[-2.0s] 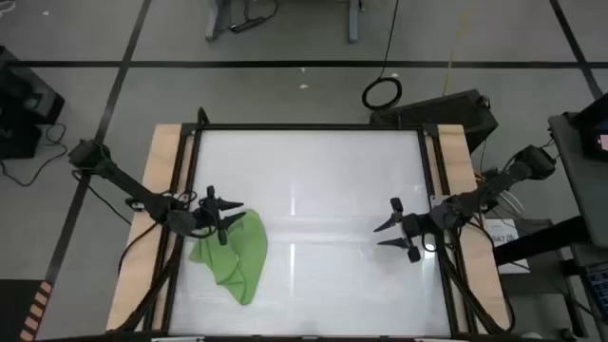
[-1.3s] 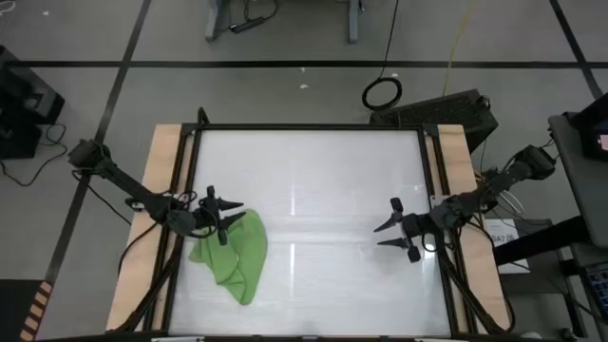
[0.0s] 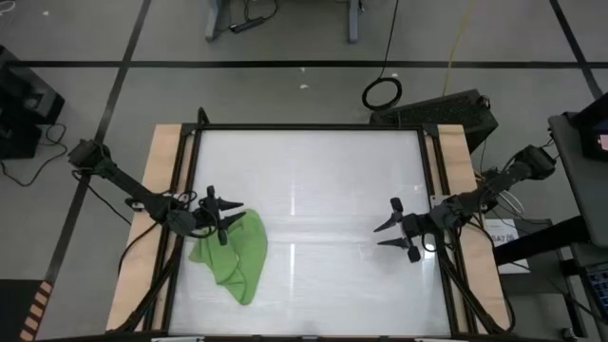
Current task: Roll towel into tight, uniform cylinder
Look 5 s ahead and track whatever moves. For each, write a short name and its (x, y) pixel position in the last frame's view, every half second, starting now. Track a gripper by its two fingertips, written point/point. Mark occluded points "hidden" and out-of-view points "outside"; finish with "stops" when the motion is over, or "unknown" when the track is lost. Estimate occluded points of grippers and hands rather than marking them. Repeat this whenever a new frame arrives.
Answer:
green towel: (235, 254) (235, 254) (235, 254) (235, 254) (235, 254) (235, 254) (235, 254) (235, 254) (236, 253) (240, 256) (263, 256)
robot's left gripper: (244, 205)/(247, 214) (244, 205)/(247, 214) (244, 205)/(247, 214) (244, 205)/(247, 213) (245, 204)/(247, 212) (250, 216)/(249, 224) (232, 250)/(232, 259) (232, 265)/(234, 274) (229, 265)/(231, 271) (233, 273)/(233, 273) (253, 262)/(253, 262)
robot's right gripper: (377, 243)/(374, 232) (377, 243)/(374, 232) (377, 243)/(374, 232) (377, 243)/(374, 232) (376, 236)/(373, 227) (381, 214)/(376, 209) (370, 220)/(367, 210) (357, 230)/(356, 220) (356, 231)/(356, 220) (356, 231)/(356, 221) (348, 242)/(348, 232)

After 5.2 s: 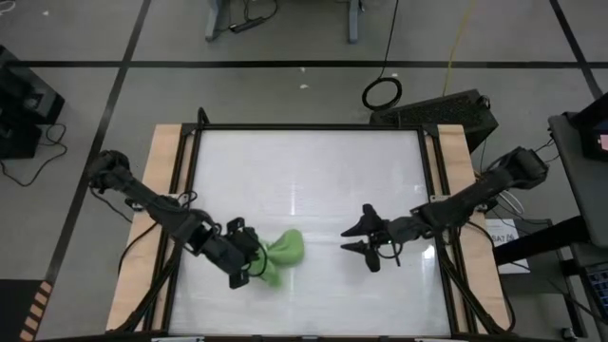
green towel: (272, 256) (286, 239) (301, 223) (310, 213) (311, 214) (311, 215) (323, 224) (328, 227) stops
robot's left gripper: (261, 256)/(261, 256) (283, 225)/(283, 226) (302, 210)/(302, 210) (300, 210)/(300, 210) (304, 207)/(304, 207) (303, 205)/(304, 208) (300, 206)/(302, 218) (320, 217)/(319, 229) (337, 215)/(334, 226) (337, 216)/(334, 226) (330, 228)/(329, 229)
robot's right gripper: (340, 246)/(340, 236) (324, 243)/(322, 234) (320, 226)/(321, 217) (322, 221)/(323, 213) (324, 224)/(326, 215) (325, 221)/(325, 221) (345, 241)/(345, 241) (358, 248)/(358, 248) stops

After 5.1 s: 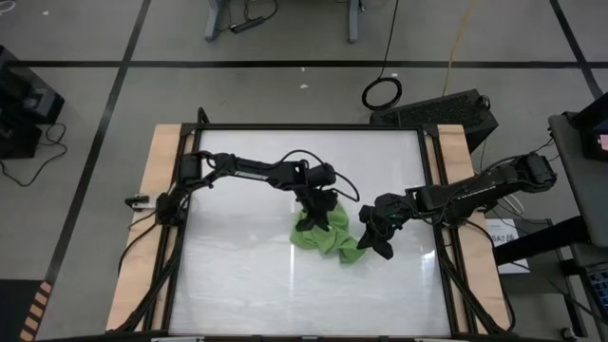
green towel: (329, 230) (326, 223) (323, 216) (321, 212) (319, 210) (319, 210) (315, 213) (308, 217) stops
robot's left gripper: (328, 231)/(327, 231) (318, 214)/(318, 214) (295, 182)/(295, 182) (284, 187)/(284, 187) (284, 183)/(284, 183) (284, 181)/(284, 182) (284, 183)/(284, 183) (282, 190)/(282, 190) stops
robot's right gripper: (357, 248)/(357, 248) (355, 248)/(355, 248) (347, 244)/(347, 244) (355, 229)/(355, 229) (357, 216)/(357, 216) (360, 214)/(360, 214) (363, 214)/(363, 211) (366, 223)/(365, 213) (361, 247)/(360, 238) (353, 248)/(353, 239) (352, 252)/(351, 242)

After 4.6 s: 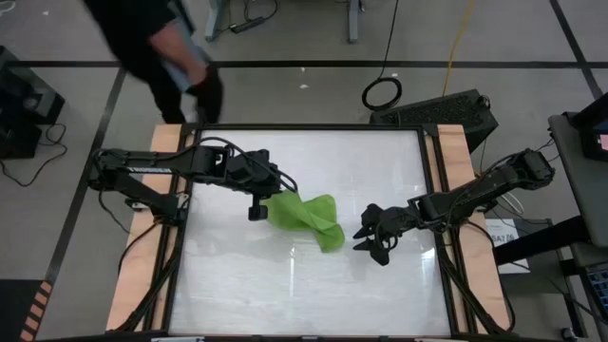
robot's right gripper: (354, 248)/(353, 239) (351, 253)/(350, 242) (348, 254)/(348, 245) (350, 248)/(354, 243) (351, 243)/(356, 239) (336, 245)/(344, 243) (339, 244)/(346, 242) (336, 239)/(343, 238) (339, 241)/(346, 240) (338, 246)/(343, 245) (337, 250)/(337, 250)

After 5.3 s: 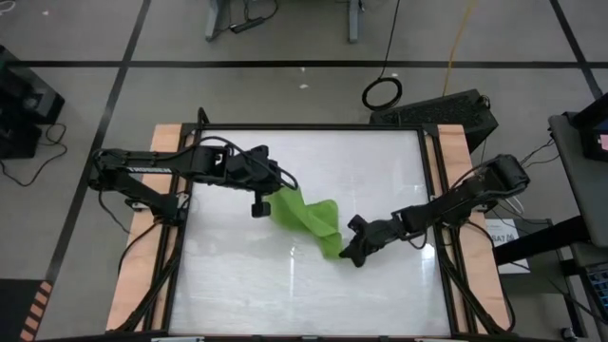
green towel: (308, 218) (320, 207) (327, 199) (330, 197) (336, 193) (330, 223) (325, 233) stops
robot's left gripper: (283, 184)/(283, 184) (281, 161)/(281, 161) (266, 176)/(266, 176) (273, 175)/(273, 175) (283, 173)/(283, 173) (278, 218)/(278, 218) (277, 226)/(277, 226) (278, 212)/(278, 213) (276, 201)/(280, 214) (267, 197)/(272, 206) (268, 203)/(274, 209)
robot's right gripper: (339, 255)/(339, 255) (367, 228)/(367, 228) (401, 215)/(401, 215) (392, 203)/(392, 203) (390, 204)/(390, 204) (385, 249)/(385, 249) (380, 254)/(380, 254) (379, 234)/(379, 233) (387, 238)/(389, 224) (380, 234)/(382, 223) (374, 234)/(376, 224)

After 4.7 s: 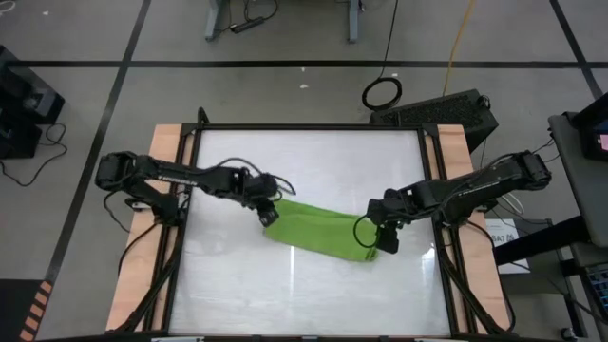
robot's left gripper: (269, 201)/(274, 209) (269, 210)/(274, 216) (282, 215)/(283, 215) (282, 193)/(282, 193) (270, 182)/(276, 194) (283, 209)/(283, 219) (279, 222)/(278, 231) (276, 224)/(276, 232) (278, 223)/(278, 232) stops
robot's right gripper: (376, 234)/(378, 224) (371, 231)/(373, 222) (370, 229)/(372, 221) (370, 231)/(372, 223) (370, 232)/(371, 223) (379, 231)/(384, 224) (374, 237)/(378, 232) (370, 236)/(370, 235) (367, 266)/(368, 258) stops

